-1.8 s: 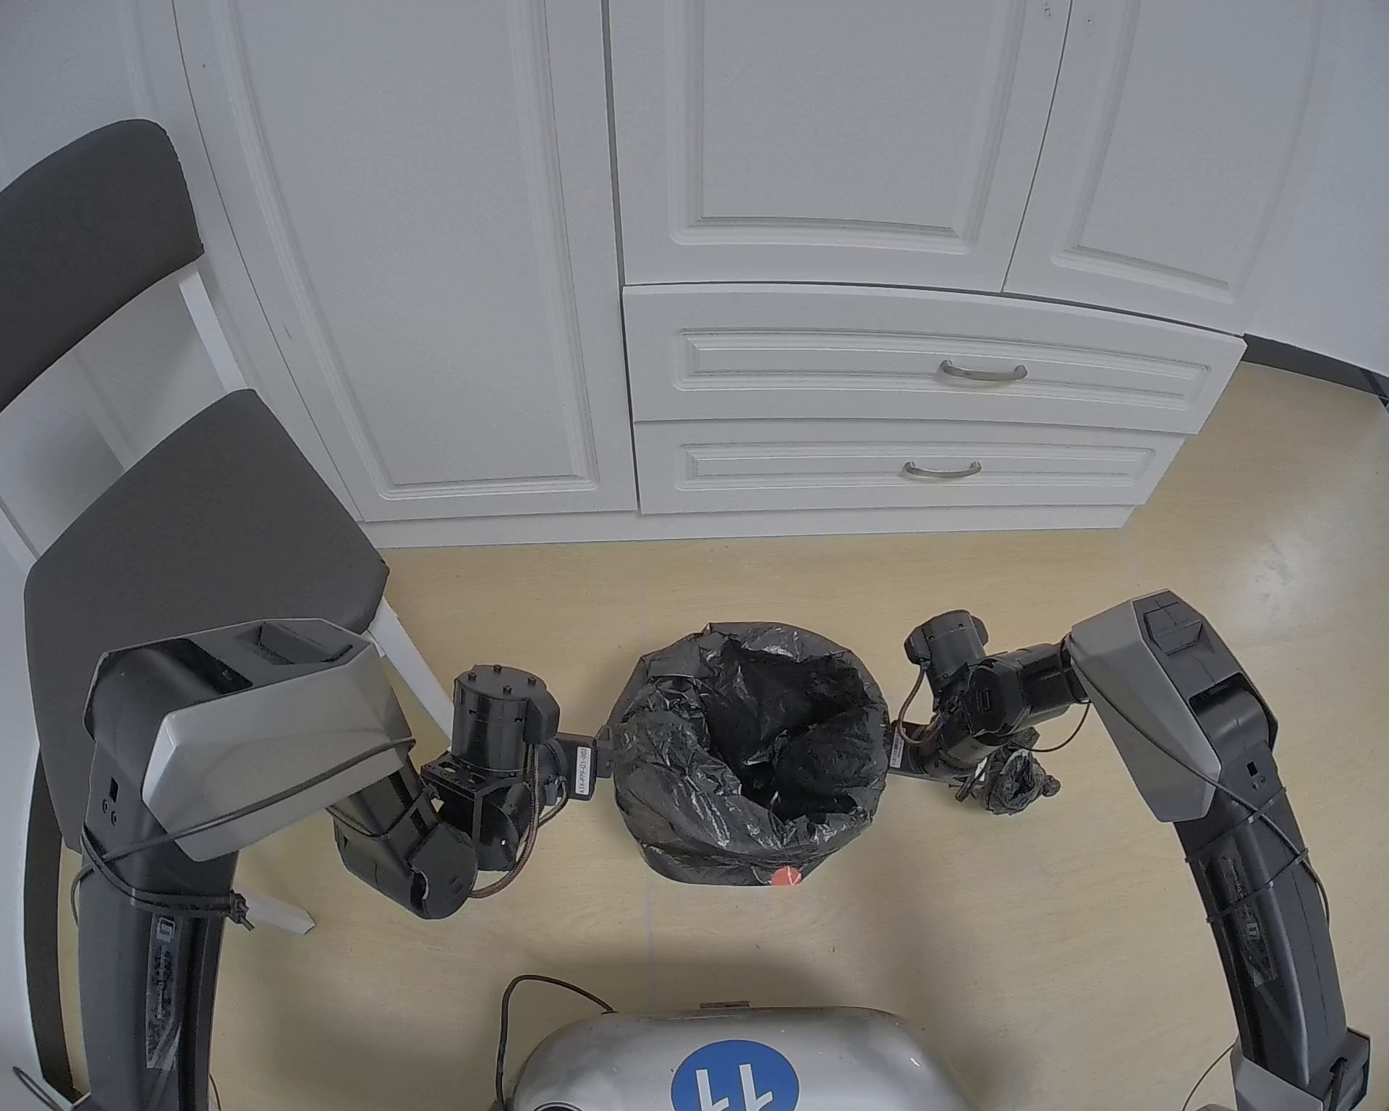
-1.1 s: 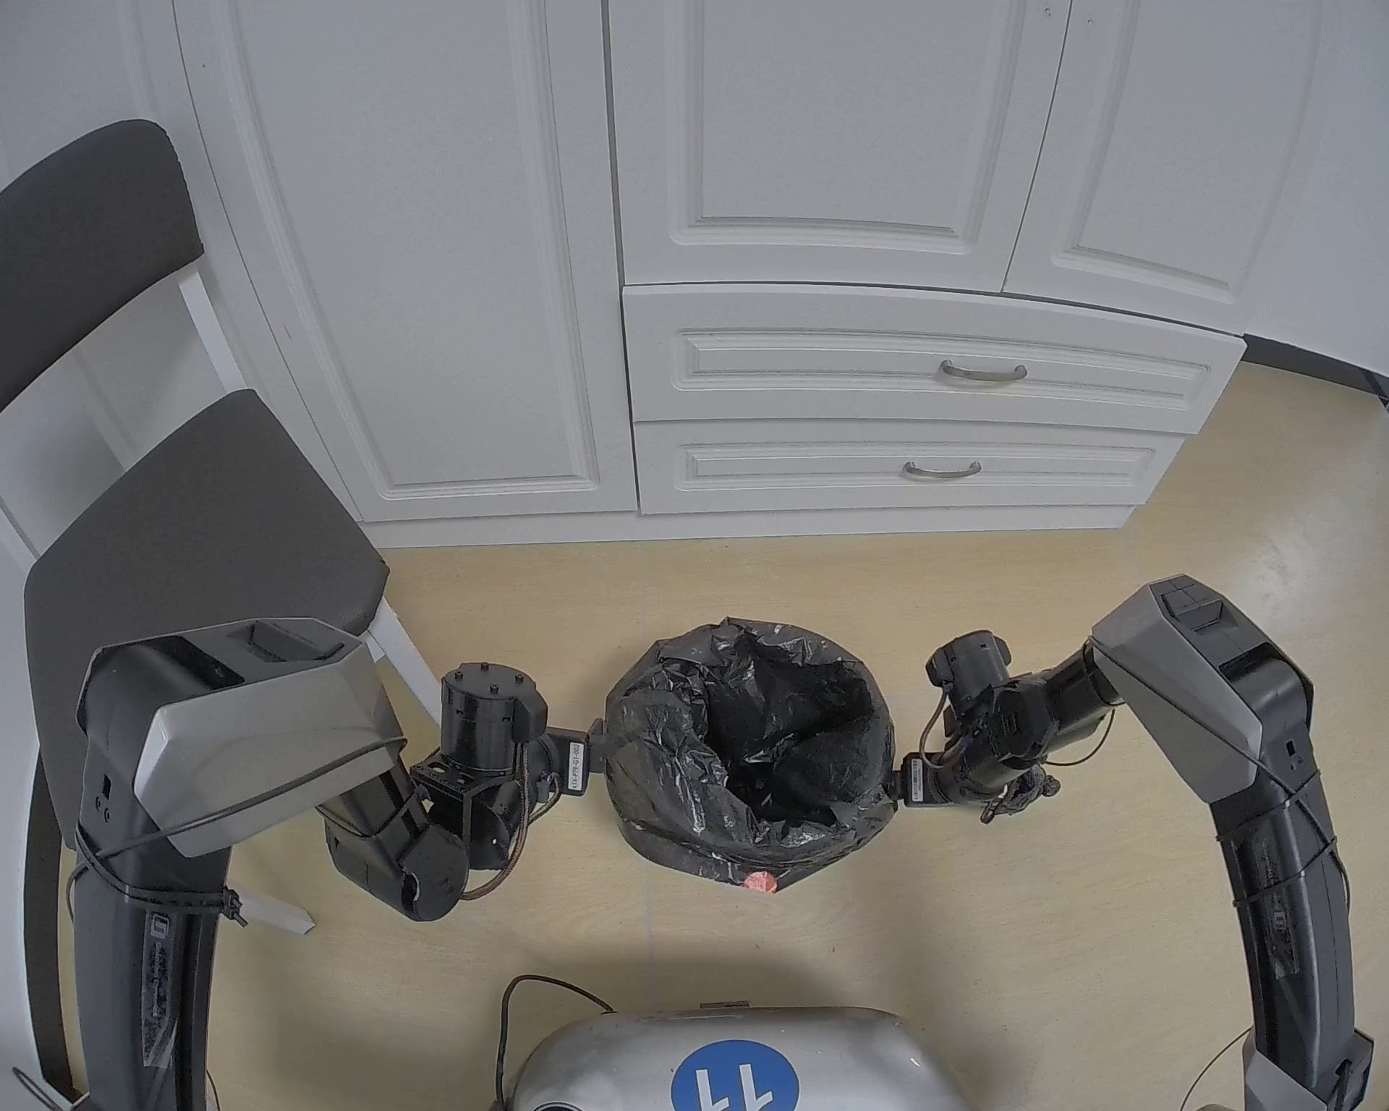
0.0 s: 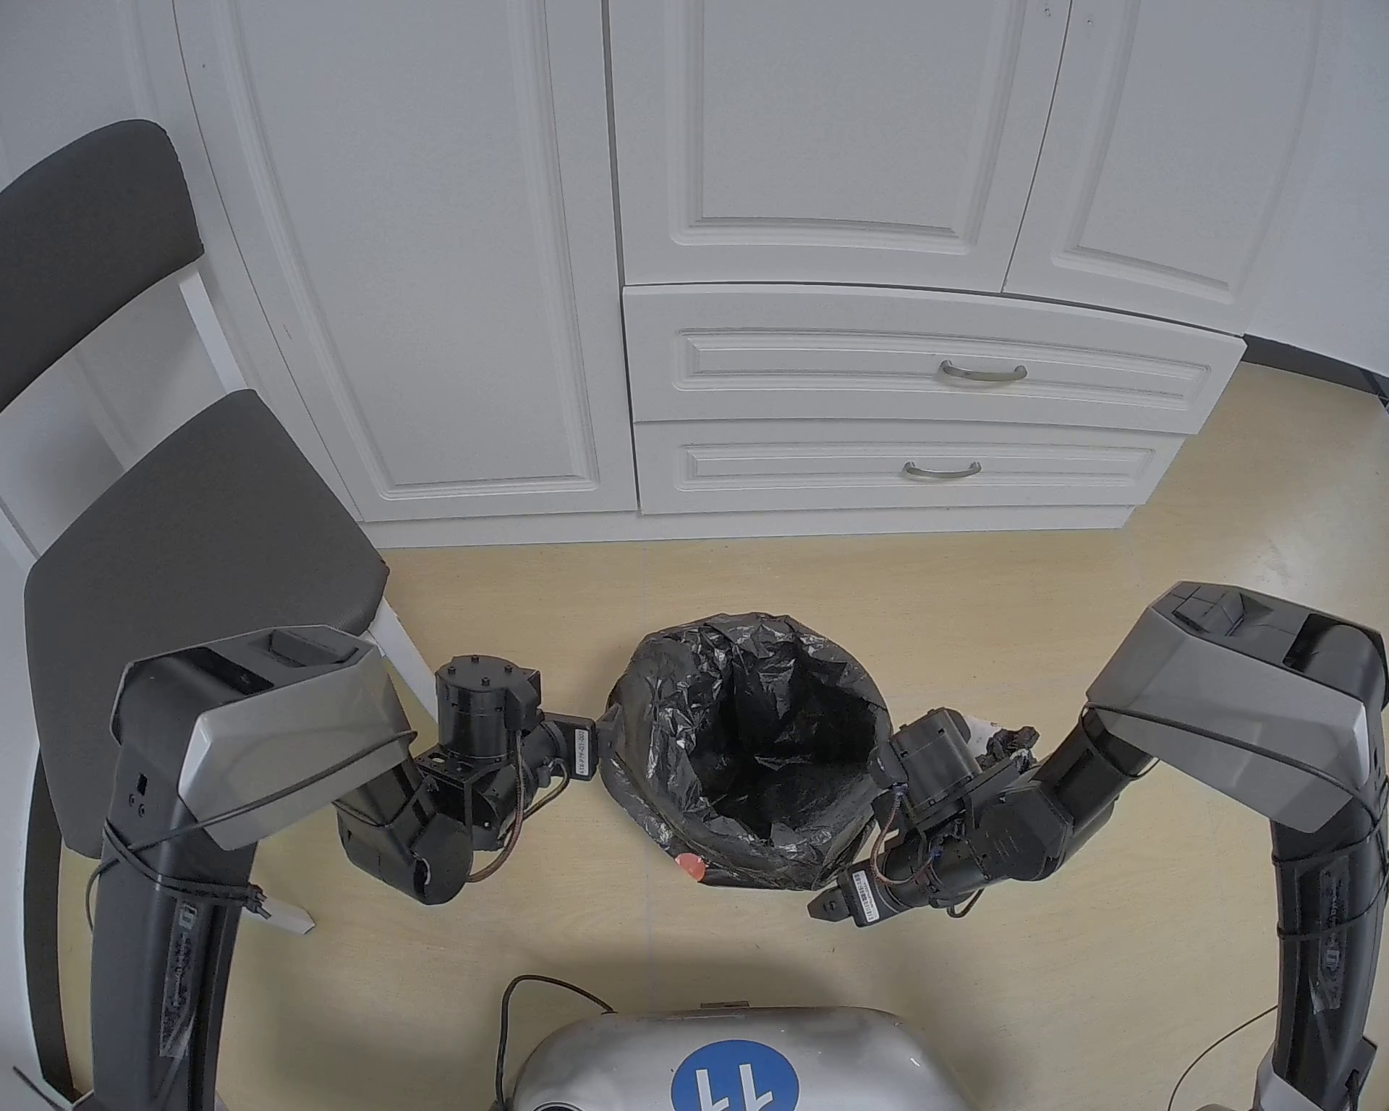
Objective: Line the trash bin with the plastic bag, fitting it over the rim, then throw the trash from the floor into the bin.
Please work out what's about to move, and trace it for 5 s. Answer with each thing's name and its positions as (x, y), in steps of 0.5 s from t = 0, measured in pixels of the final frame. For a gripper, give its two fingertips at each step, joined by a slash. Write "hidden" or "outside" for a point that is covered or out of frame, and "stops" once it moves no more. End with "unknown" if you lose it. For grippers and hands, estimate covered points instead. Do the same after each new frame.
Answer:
robot's left gripper: (519, 695)/(614, 708) (540, 725)/(628, 738) (558, 705)/(639, 716) (554, 721)/(630, 739) (544, 707)/(622, 717) (506, 688)/(590, 698) (495, 669)/(582, 680) (496, 659)/(589, 670) (500, 662)/(595, 676) (567, 651)/(660, 679) (610, 623)/(697, 660)
robot's right gripper: (818, 909)/(908, 874) (833, 868)/(924, 837) (876, 800)/(966, 781) (904, 766)/(988, 757) (904, 743)/(987, 744) (886, 753)/(961, 762) (858, 758)/(932, 768) (852, 793)/(924, 796) (869, 778)/(942, 782) (869, 702)/(937, 721) (862, 694)/(925, 716)

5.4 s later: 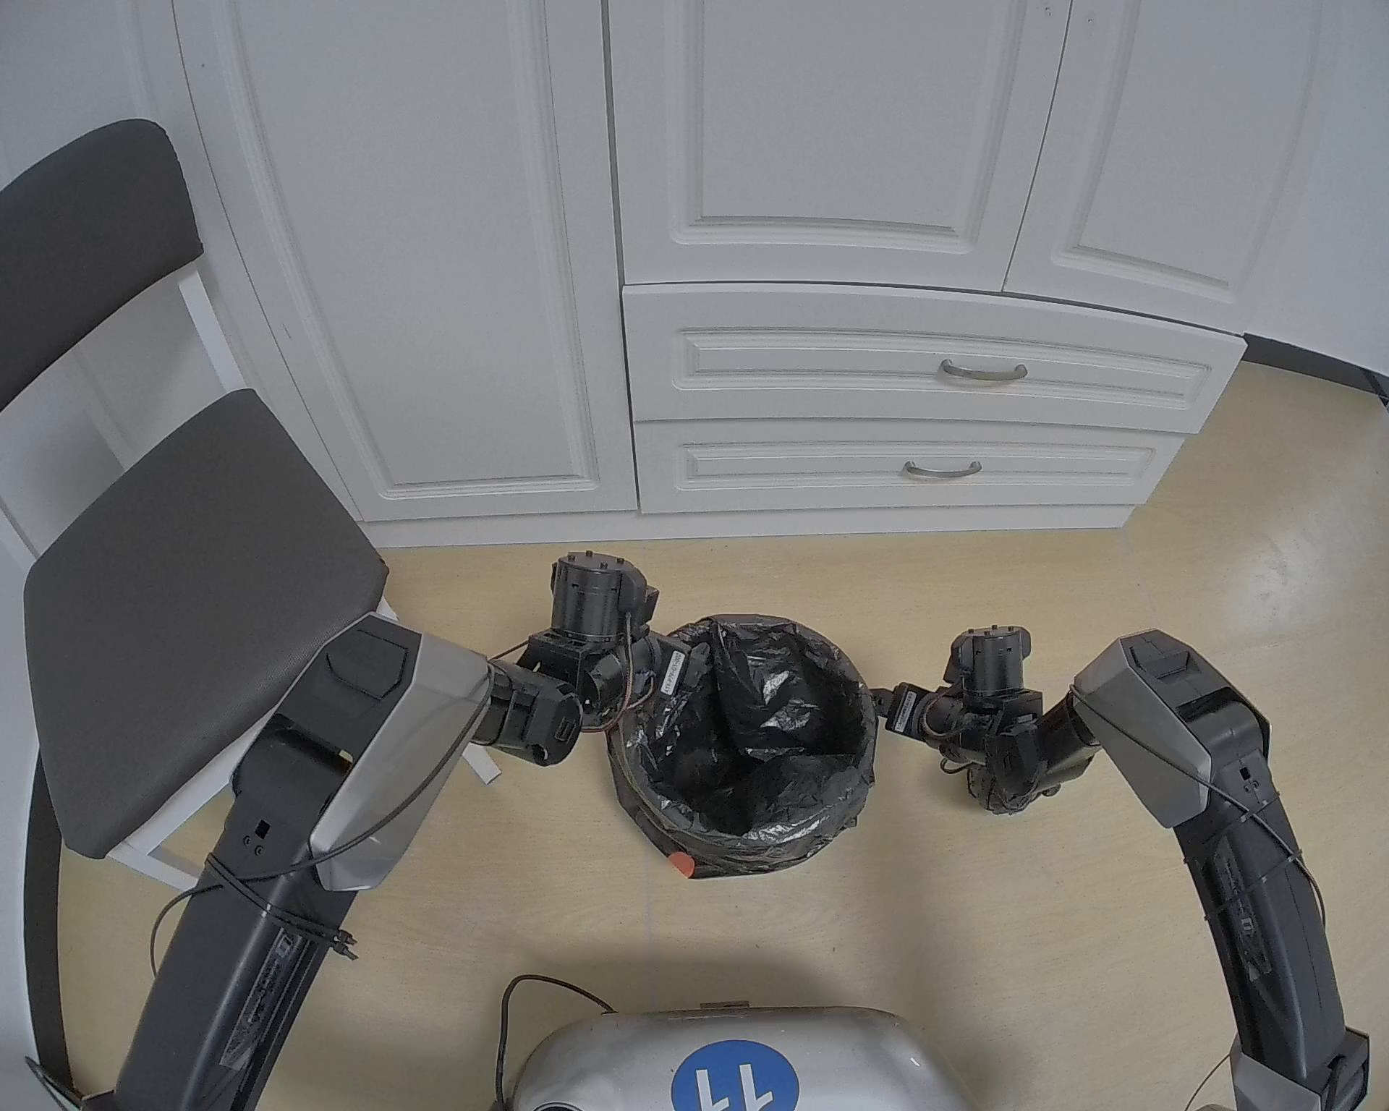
robot's left gripper: (616, 612)/(700, 645) (619, 613)/(704, 645) (643, 627)/(732, 668) (595, 618)/(687, 656) (637, 598)/(727, 631) (613, 604)/(701, 627) (641, 574)/(733, 594) (600, 640)/(693, 665) (514, 653)/(609, 665) (499, 722)/(588, 738) (525, 706)/(609, 719)

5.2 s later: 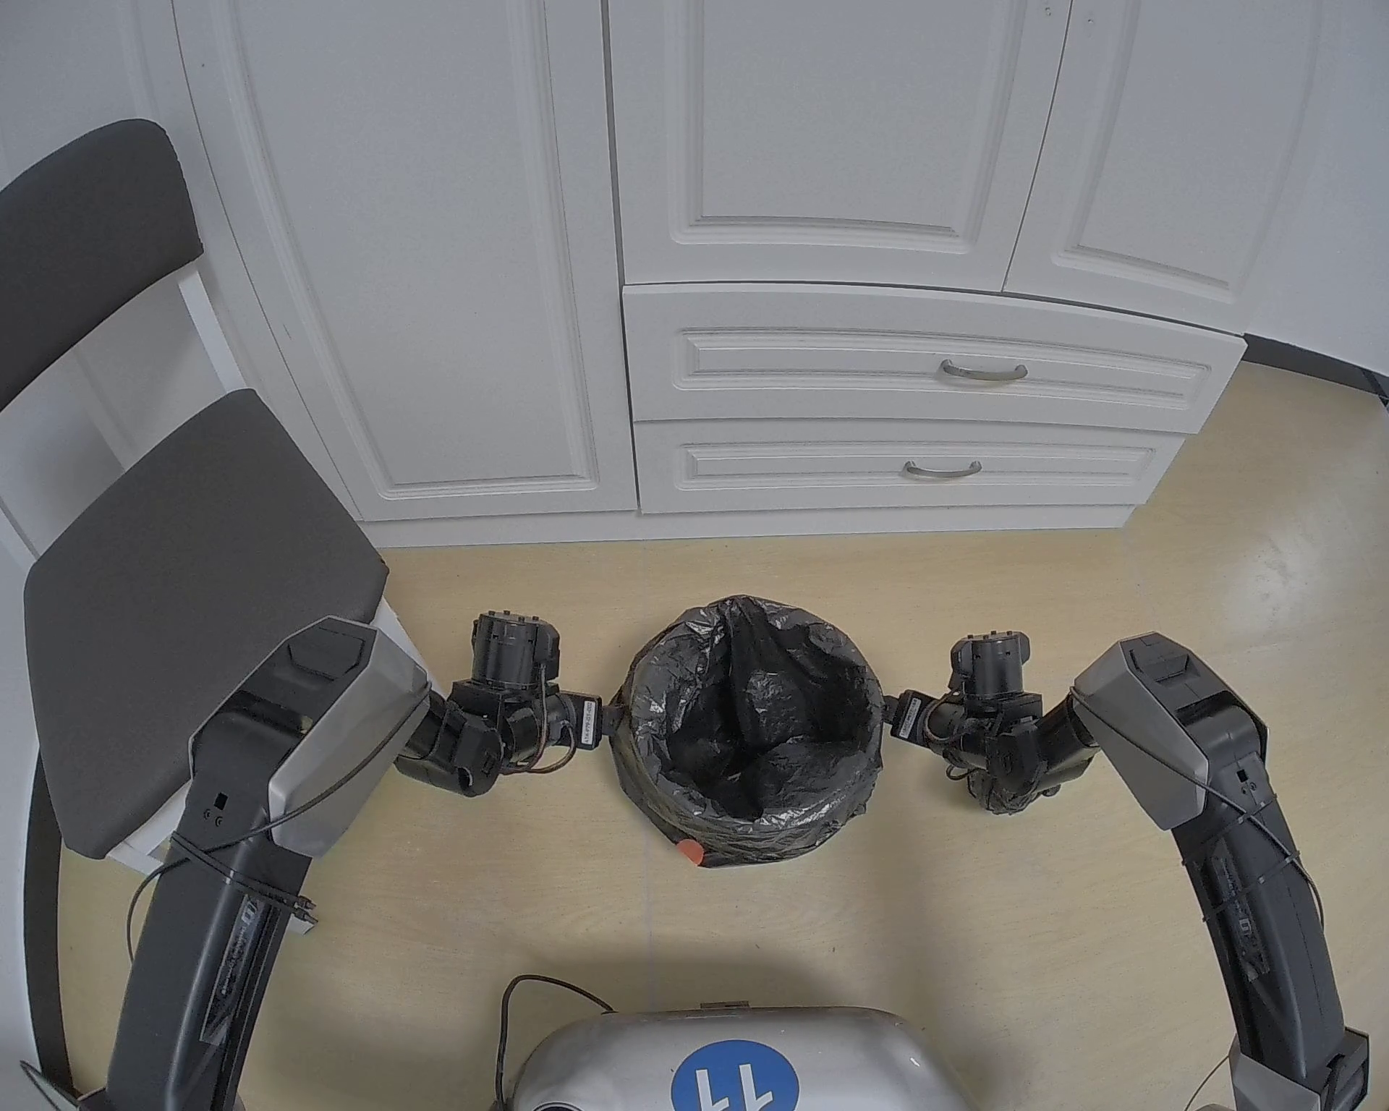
robot's left gripper: (536, 694)/(617, 707) (533, 721)/(610, 735) (531, 687)/(610, 694) (497, 686)/(582, 699) (479, 670)/(575, 689) (464, 655)/(567, 678) (465, 683)/(570, 711) (430, 697)/(544, 734) (358, 707)/(484, 755) (279, 722)/(404, 763) (204, 648)/(312, 677)
robot's right gripper: (869, 705)/(933, 729) (869, 705)/(933, 729) (870, 705)/(933, 728) (870, 704)/(934, 726) (869, 729)/(938, 744) (845, 773)/(914, 778) (886, 778)/(957, 785) (962, 791)/(1041, 781) (1081, 784)/(1166, 745) (1096, 675)/(1180, 641) (1079, 717)/(1172, 679)

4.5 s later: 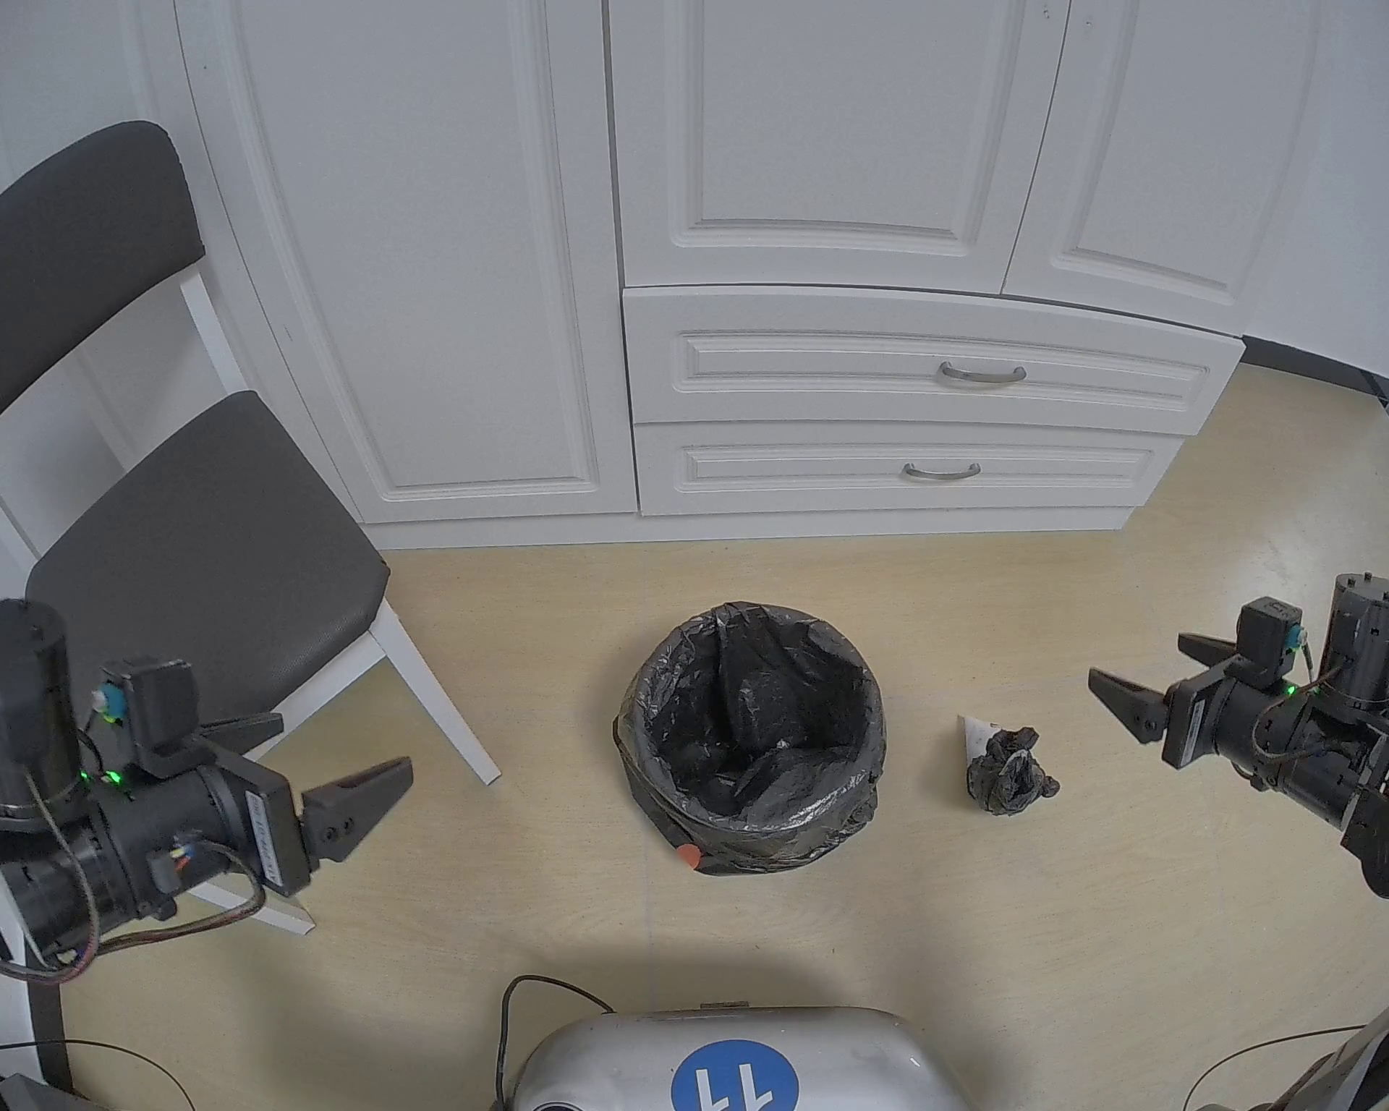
crumpled black and white trash: (1005, 768) (1005, 768) (1005, 768) (1005, 768) (1005, 768) (1004, 769) (1004, 764) (988, 733) (879, 697) (770, 662) (756, 705)
robot's left gripper: (279, 722)/(404, 763) (204, 648)/(312, 677) (189, 642)/(292, 670) (167, 620)/(266, 652) (176, 611)/(277, 652) (192, 618)/(298, 661) (193, 615)/(300, 656) (186, 607)/(290, 648) (142, 577)/(241, 634) (97, 553)/(184, 615) (93, 549)/(178, 610)
robot's right gripper: (1096, 675)/(1180, 641) (1079, 717)/(1172, 679) (1105, 741)/(1193, 737) (1063, 713)/(1144, 739) (1019, 730)/(1086, 757) (987, 754)/(1054, 769) (1004, 781)/(1020, 785) (1021, 718)/(1027, 719) (928, 612)/(935, 614) (778, 669)/(786, 673) (751, 725)/(758, 728)

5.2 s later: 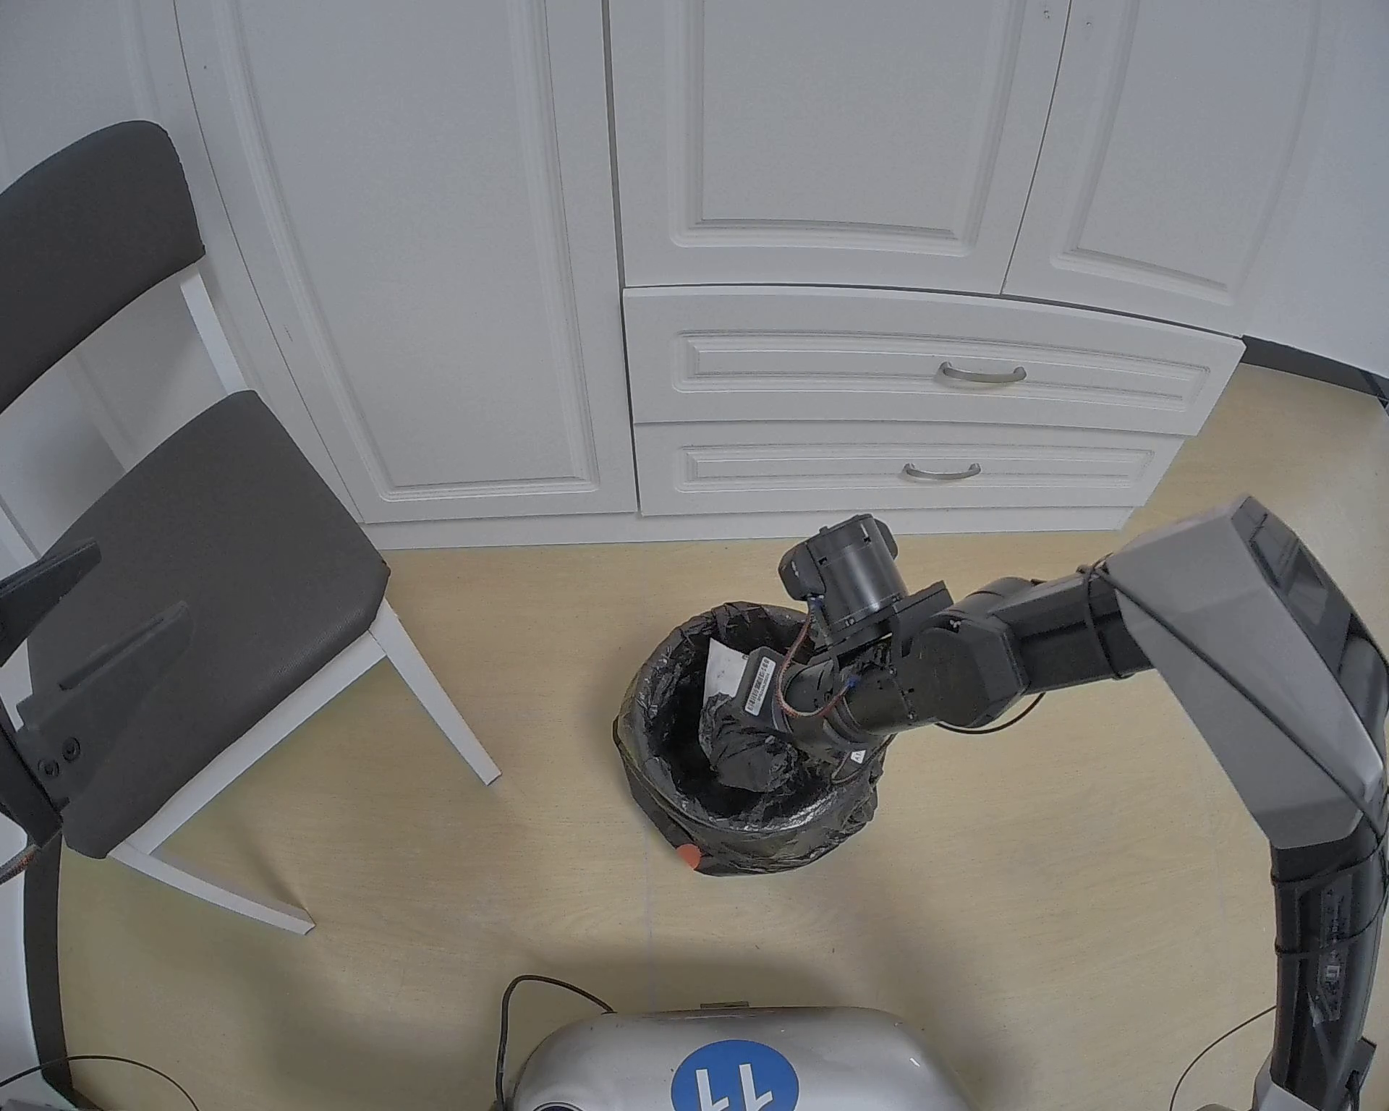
crumpled black and white trash: (751, 723) (773, 743) (778, 746) (773, 738) (773, 719) (773, 730) (768, 741) stops
robot's left gripper: (93, 550)/(179, 612) (97, 554)/(184, 617) (99, 555)/(188, 621) (106, 560)/(196, 626) (109, 563)/(200, 631) (115, 567)/(208, 637) (122, 573)/(217, 645) (119, 598)/(214, 670) (47, 597)/(122, 656) outside outside
robot's right gripper: (749, 726)/(756, 729) (779, 755)/(785, 758) (767, 743)/(773, 747) (772, 735)/(777, 740) (772, 699)/(776, 704) (729, 657)/(793, 728) (731, 625)/(797, 700) (786, 599)/(882, 645) (1042, 580)/(1139, 566) outside outside

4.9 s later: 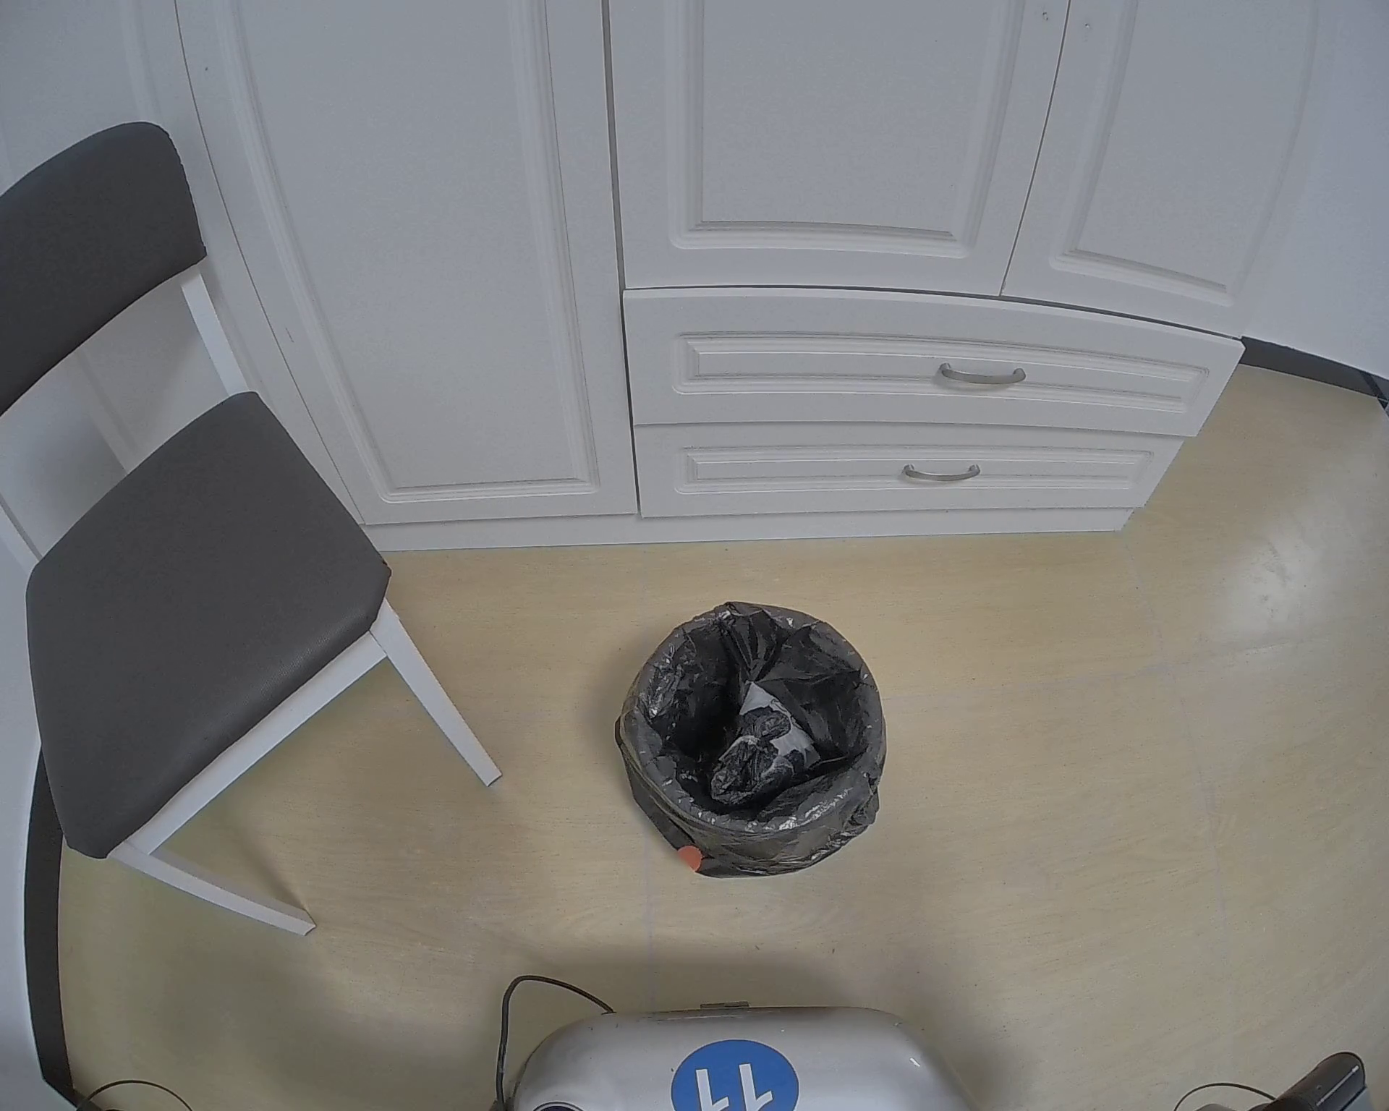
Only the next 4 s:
robot's left gripper: outside outside outside/(90, 928) (57, 931)/(152, 975) (65, 931)/(167, 987) stops
robot's right gripper: outside outside outside (1347, 894)/outside (1309, 929)/(1374, 885) (1303, 936)/(1375, 887) (1290, 949)/(1366, 896) stops

